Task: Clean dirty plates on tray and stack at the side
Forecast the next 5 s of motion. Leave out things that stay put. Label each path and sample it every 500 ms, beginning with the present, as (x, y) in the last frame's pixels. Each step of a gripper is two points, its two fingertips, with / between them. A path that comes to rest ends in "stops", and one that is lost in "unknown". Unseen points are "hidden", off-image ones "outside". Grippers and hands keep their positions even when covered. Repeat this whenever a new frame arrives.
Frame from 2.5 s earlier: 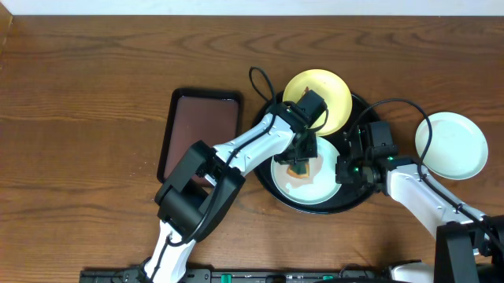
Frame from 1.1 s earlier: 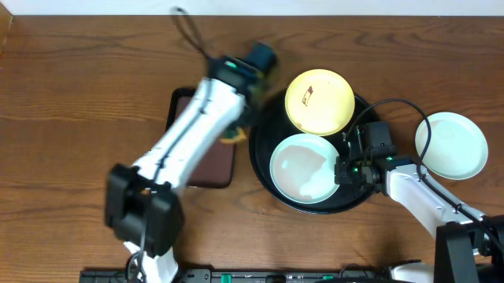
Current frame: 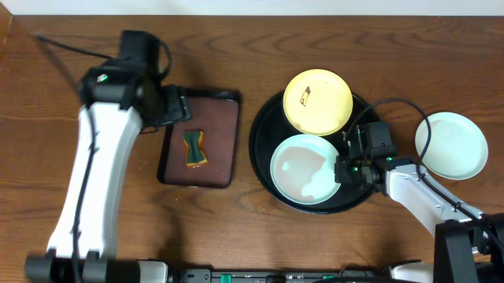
pale green plate: (306, 168) (296, 153) (254, 108) (206, 119) (203, 116) (205, 104) (207, 93) (207, 88) (208, 84) (217, 88) (257, 100)
robot's left gripper: (147, 119)/(181, 111) (129, 119)/(167, 108) stops
robot's right gripper: (339, 169)/(339, 169) (337, 142)/(337, 142) (289, 87)/(289, 87) (228, 99)/(228, 99) (223, 89)/(223, 89) (231, 76)/(231, 76) (234, 73)/(234, 73) (236, 72)/(236, 72) (230, 68)/(230, 68) (237, 73)/(237, 73) (276, 98)/(276, 98)

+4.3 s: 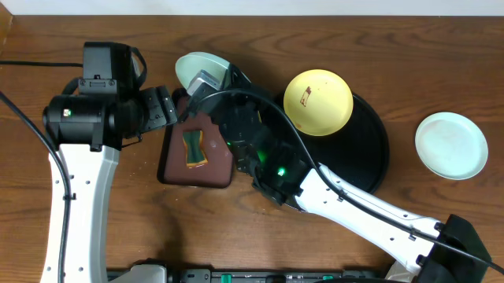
pale green plate: (209, 83) (230, 96) (297, 107) (375, 110) (444, 129) (458, 149) (453, 146) stops
yellow plate: (318, 102) (318, 102) (318, 102) (318, 102) (318, 102) (318, 102) (318, 102) (318, 102) (318, 102) (317, 108) (310, 131)
robot's right gripper: (233, 68)/(233, 68) (256, 80)/(256, 80) (338, 101)/(338, 101) (419, 120)/(419, 120) (481, 156)/(481, 156) (484, 178)/(484, 178) (446, 115)/(461, 128) (330, 115)/(350, 114) (348, 97)/(359, 97) (350, 112)/(350, 112) (344, 130)/(344, 130)

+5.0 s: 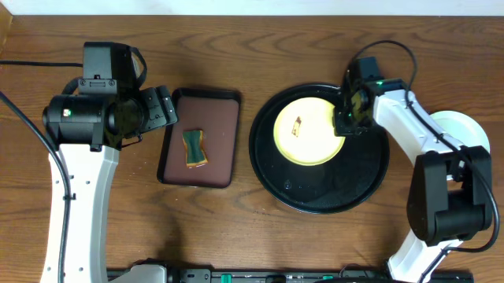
green and orange sponge: (194, 149) (194, 149) (194, 149) (195, 151) (197, 153) (200, 157) (200, 159) (201, 160) (201, 158) (202, 158) (199, 149)
yellow plate: (310, 131) (308, 141) stops
robot's left gripper: (128, 119)/(168, 108) (138, 120)/(176, 109) (169, 145)/(193, 138) (194, 151)/(195, 151) (185, 157)/(206, 151) (205, 167)/(207, 167) (190, 149)/(208, 147) (197, 149)/(198, 148) (188, 145)/(202, 143) (199, 157)/(201, 156) (194, 142)/(196, 142)
robot's right gripper: (344, 130)/(344, 130) (340, 144)/(343, 143) stops

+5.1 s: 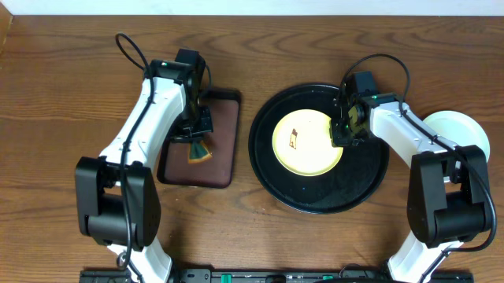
green and orange sponge: (198, 147) (210, 138) (221, 130) (281, 124) (306, 132) (292, 140) (293, 140) (306, 135) (296, 134) (276, 142) (279, 151)
yellow plate: (307, 142) (307, 142) (307, 142) (306, 142) (305, 142) (304, 143) (303, 143) (301, 143) (300, 144) (297, 147) (297, 150)
robot's left gripper: (193, 141)/(195, 140) (190, 126)/(192, 126) (208, 121)/(210, 121) (289, 112)/(291, 112) (308, 126)/(309, 125) (293, 135)/(294, 135) (272, 135)/(274, 135) (315, 127)/(317, 127) (286, 118)/(287, 118) (267, 140)/(269, 140) (272, 151)/(274, 151)
robot's right gripper: (341, 140)/(341, 140) (341, 140)/(341, 140) (340, 140)/(340, 140) (338, 138)/(338, 138) (337, 140)/(337, 140) (336, 142)/(336, 142) (334, 143)/(334, 143) (334, 143)/(334, 143) (334, 144)/(334, 144) (329, 146)/(329, 146) (329, 147)/(329, 147)

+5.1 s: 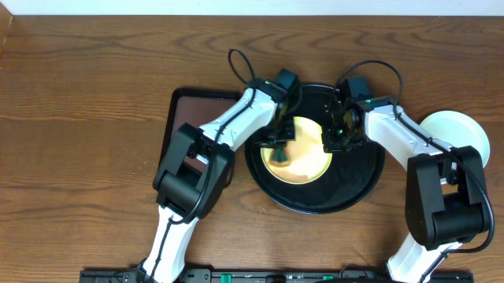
green and orange sponge: (280, 153) (310, 153) (277, 147) (268, 156) (242, 143) (206, 129) (200, 137) stops
yellow plate: (297, 150) (297, 150) (297, 150) (296, 151) (296, 151) (296, 151) (295, 149) (268, 127) (211, 104) (203, 95) (203, 92)
robot's left gripper: (283, 146)/(284, 146) (310, 144)/(312, 144) (269, 142)/(271, 142) (267, 161)/(269, 160) (237, 124)/(239, 124) (199, 127)/(203, 127) (162, 116)/(194, 112) (149, 113)/(188, 109) stops
robot's right gripper: (329, 147)/(329, 147) (330, 147)/(330, 147) (330, 147)/(330, 147) (329, 146)/(329, 146) (329, 147)/(329, 147) (329, 147)/(329, 147) (328, 142)/(328, 142) (322, 105)/(322, 105) (240, 85)/(240, 85) (233, 75)/(233, 75) (233, 70)/(233, 70)

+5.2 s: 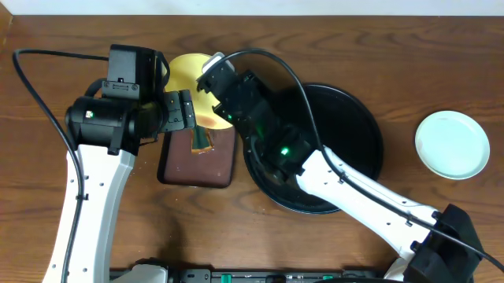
yellow plate: (203, 91) (203, 87) (205, 82) (200, 80) (199, 79) (208, 80) (230, 86) (276, 97) (343, 109) (391, 127) (439, 145)
robot's right gripper: (231, 69)/(231, 69) (233, 66)/(233, 66) (233, 63)/(233, 63) (226, 65)/(226, 65) (227, 62)/(227, 62) (232, 67)/(232, 67) (247, 72)/(247, 72) (321, 80)/(321, 80) (373, 117)/(373, 117) (432, 139)/(432, 139) (478, 181)/(478, 181)

